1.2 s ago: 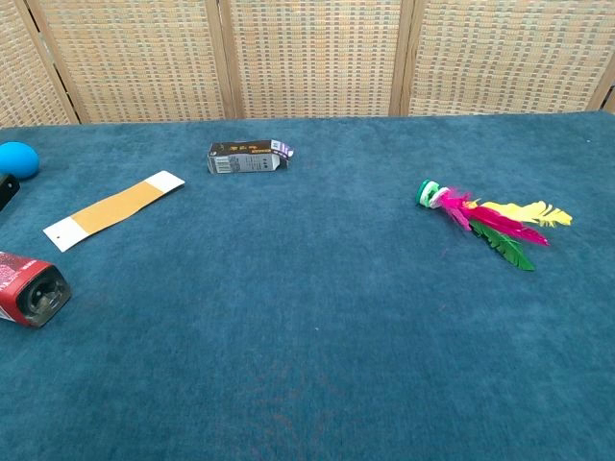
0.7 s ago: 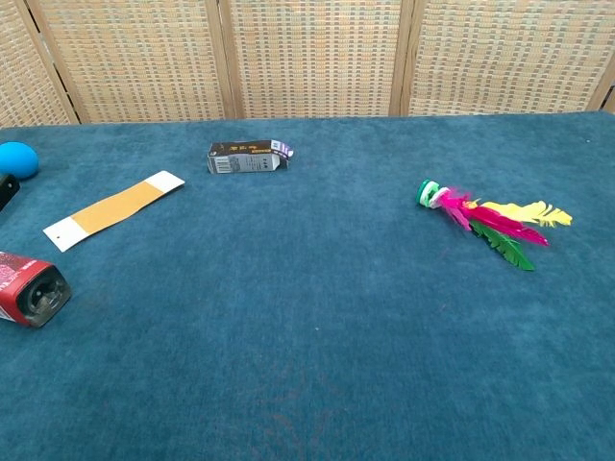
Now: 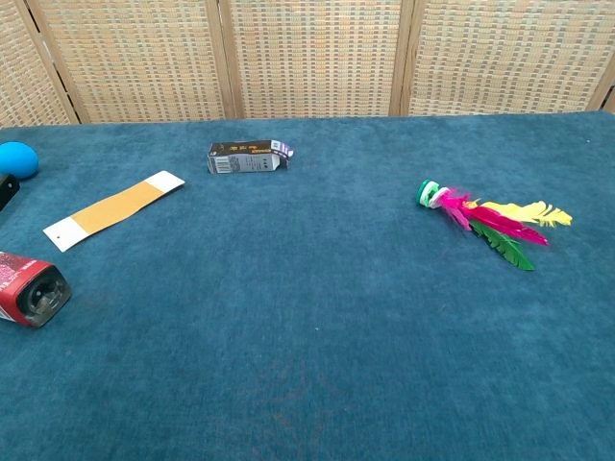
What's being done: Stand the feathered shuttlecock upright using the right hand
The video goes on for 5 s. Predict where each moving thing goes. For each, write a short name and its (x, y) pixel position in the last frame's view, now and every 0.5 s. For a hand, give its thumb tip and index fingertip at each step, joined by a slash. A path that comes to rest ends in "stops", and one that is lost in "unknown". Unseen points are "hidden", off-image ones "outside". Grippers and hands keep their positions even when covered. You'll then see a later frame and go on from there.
colorful feathered shuttlecock: (494, 219) (494, 219) (494, 219) (494, 219) (494, 219) (494, 219) (494, 219) (496, 218) (495, 218) (493, 185) (499, 174)
right robot hand: outside (593, 254)/(571, 175) (533, 261)/(517, 196) (515, 244)/(504, 193) (512, 247)/(505, 206) (510, 240)/(508, 214) (514, 233)/(515, 217) (521, 234)/(523, 219) (520, 233)/(525, 220) (519, 186)/(524, 171) (521, 160)/(525, 143)

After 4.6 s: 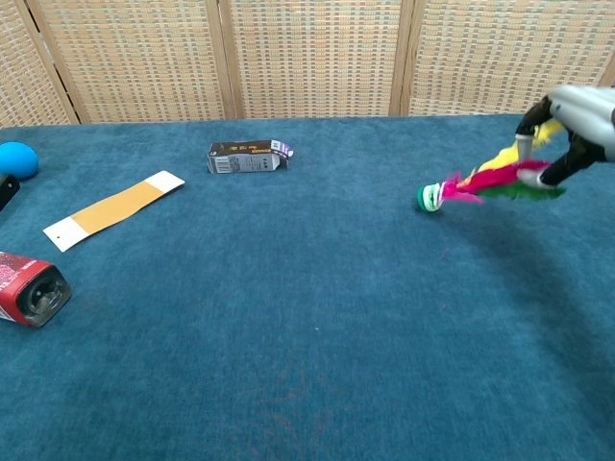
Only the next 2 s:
colorful feathered shuttlecock: (493, 177) (501, 173) (504, 171) (493, 166) (491, 161)
right robot hand: (519, 174)/(524, 159) (522, 156)/(525, 139) (520, 144)/(522, 125) (512, 146)/(494, 96) (552, 121)/(528, 31)

